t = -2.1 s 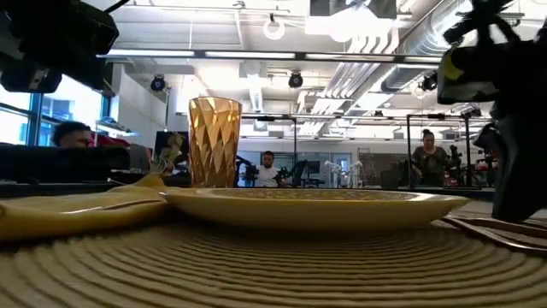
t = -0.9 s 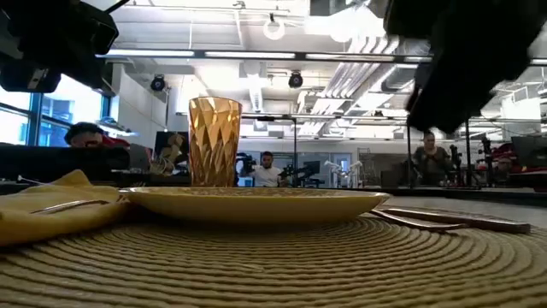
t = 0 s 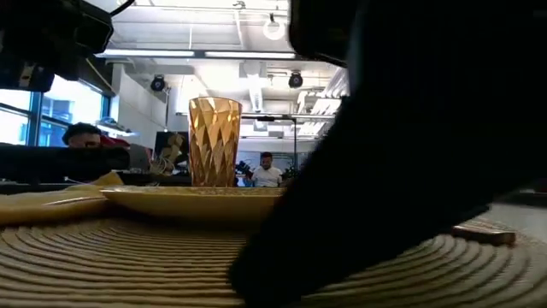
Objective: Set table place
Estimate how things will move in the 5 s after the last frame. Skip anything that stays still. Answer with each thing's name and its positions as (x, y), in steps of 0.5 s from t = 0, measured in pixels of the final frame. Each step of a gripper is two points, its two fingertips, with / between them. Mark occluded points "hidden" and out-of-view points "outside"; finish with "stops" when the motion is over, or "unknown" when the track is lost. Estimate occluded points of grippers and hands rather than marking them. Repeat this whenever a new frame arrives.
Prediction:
left gripper: (74, 80)/(78, 77) (62, 67)/(67, 64) (90, 55)/(95, 53) (114, 55)/(118, 53) (134, 56)/(137, 53) (144, 56)/(147, 53) (148, 54)/(150, 51) (147, 46)/(150, 42) (147, 38)/(149, 34) (147, 40)/(149, 36) (142, 44)/(144, 39)
right gripper: (232, 275)/(252, 301) (197, 20)/(208, 24) (353, 55)/(358, 60) (386, 75)/(390, 80) (429, 100)/(432, 105) (429, 94)/(431, 99) (430, 92)/(431, 98) (432, 84)/(434, 89) (435, 76)/(437, 80) (437, 71)/(438, 75) (437, 71)/(438, 75)

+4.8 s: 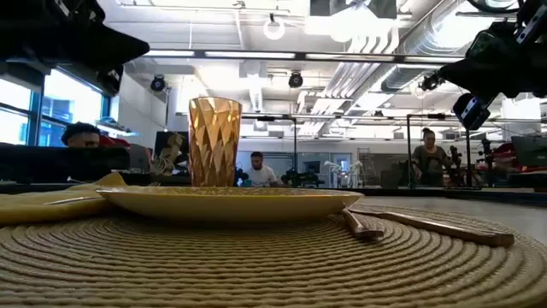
left gripper: (148, 50)/(150, 45) (134, 38)/(136, 34) (125, 50)/(127, 45) (122, 83)/(125, 78) (126, 77)/(128, 72) (130, 70)/(131, 65) stops

